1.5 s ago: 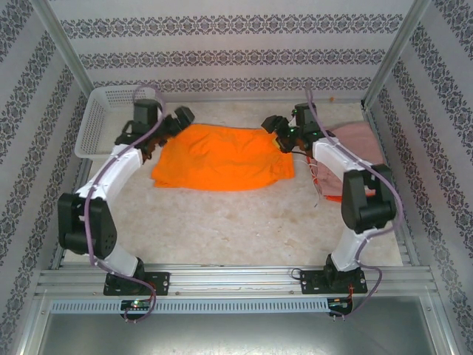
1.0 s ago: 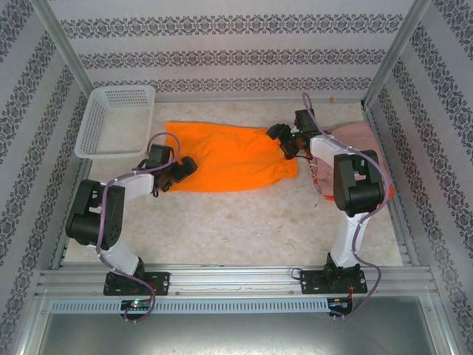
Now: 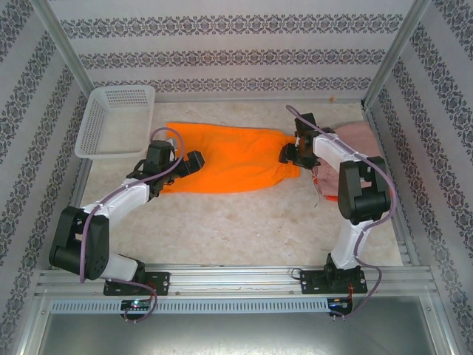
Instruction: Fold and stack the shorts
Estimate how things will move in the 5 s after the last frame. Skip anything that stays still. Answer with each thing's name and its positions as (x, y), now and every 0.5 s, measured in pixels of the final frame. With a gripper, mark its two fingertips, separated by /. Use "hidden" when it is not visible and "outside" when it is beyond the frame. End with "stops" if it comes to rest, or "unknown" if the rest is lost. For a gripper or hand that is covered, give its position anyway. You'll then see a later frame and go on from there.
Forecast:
orange shorts: (225, 158) (226, 157) (226, 157) (242, 153) (265, 148) (258, 151) (251, 155) (249, 162) (254, 176) (257, 185) (257, 185)
robot's left gripper: (180, 167)/(200, 159) (179, 170)/(200, 162) (175, 168)/(196, 159) (170, 164)/(190, 156) (170, 166)/(190, 158) (171, 169)/(190, 160) (171, 168)/(190, 160) (171, 165)/(189, 156) (169, 164)/(187, 156) (196, 176)/(206, 170) (213, 177)/(218, 173)
robot's right gripper: (284, 161)/(300, 165) (282, 165)/(297, 169) (287, 164)/(288, 164) (303, 134)/(304, 134) (307, 123)/(309, 123) (268, 127)/(269, 127) (205, 140)/(225, 142) (222, 143)/(239, 151) (227, 185)/(245, 190) (245, 171)/(266, 168) (229, 163)/(245, 160)

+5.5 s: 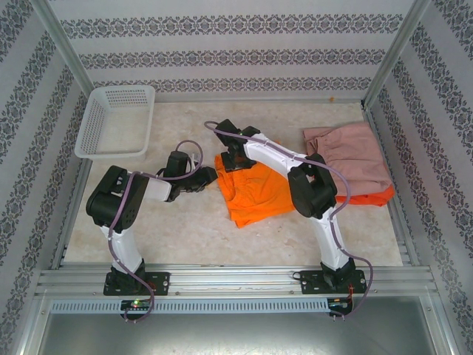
orange shorts: (257, 185) (256, 184) (255, 184) (254, 183) (254, 183) (252, 183) (238, 178) (220, 172) stops
robot's left gripper: (214, 179)/(218, 175) (214, 179)/(218, 176) (215, 178)/(218, 176) (209, 181)/(213, 178) (207, 161)/(218, 156) (248, 186)/(260, 183) (221, 183)/(234, 182) (205, 170)/(220, 168) (201, 185)/(216, 181) stops
robot's right gripper: (232, 167)/(240, 166) (235, 163)/(235, 163) (223, 162)/(223, 162) (211, 166)/(217, 167) (227, 134)/(244, 141) (278, 149)/(295, 157) (274, 160)/(292, 164) (259, 161)/(276, 164) (240, 157)/(255, 158) (237, 164)/(252, 164) (238, 164)/(256, 163)

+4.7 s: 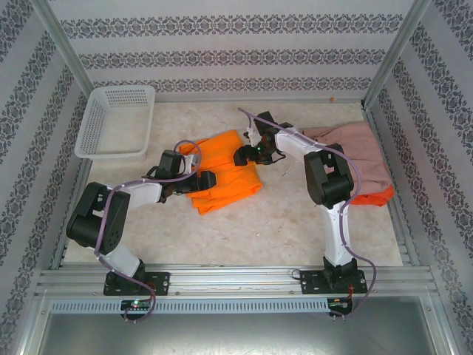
orange shorts: (221, 171) (221, 171) (221, 171) (260, 157) (300, 143) (323, 142) (336, 149) (341, 152) (341, 153) stops
robot's left gripper: (201, 184)/(216, 181) (202, 184)/(216, 181) (202, 183)/(216, 179) (200, 173)/(216, 170) (200, 175)/(216, 171) (199, 173)/(216, 169) (196, 175)/(213, 172) (181, 171)/(200, 169) (171, 172)/(192, 171) (136, 170)/(163, 166) (128, 174)/(155, 170)
robot's right gripper: (238, 164)/(254, 164) (239, 164)/(255, 163) (243, 166)/(243, 166) (292, 136)/(293, 136) (322, 123)/(322, 123) (343, 117)/(343, 117) (366, 126)/(374, 126) (343, 116)/(365, 128) (331, 157)/(341, 174) (319, 135)/(341, 141) (313, 162)/(337, 166)

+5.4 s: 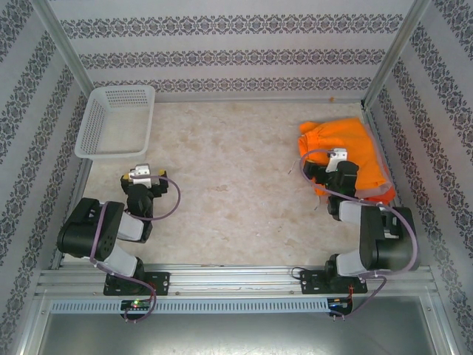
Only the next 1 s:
robot's left gripper: (132, 173)/(158, 170) (134, 162)/(160, 160) (141, 163)/(167, 163)

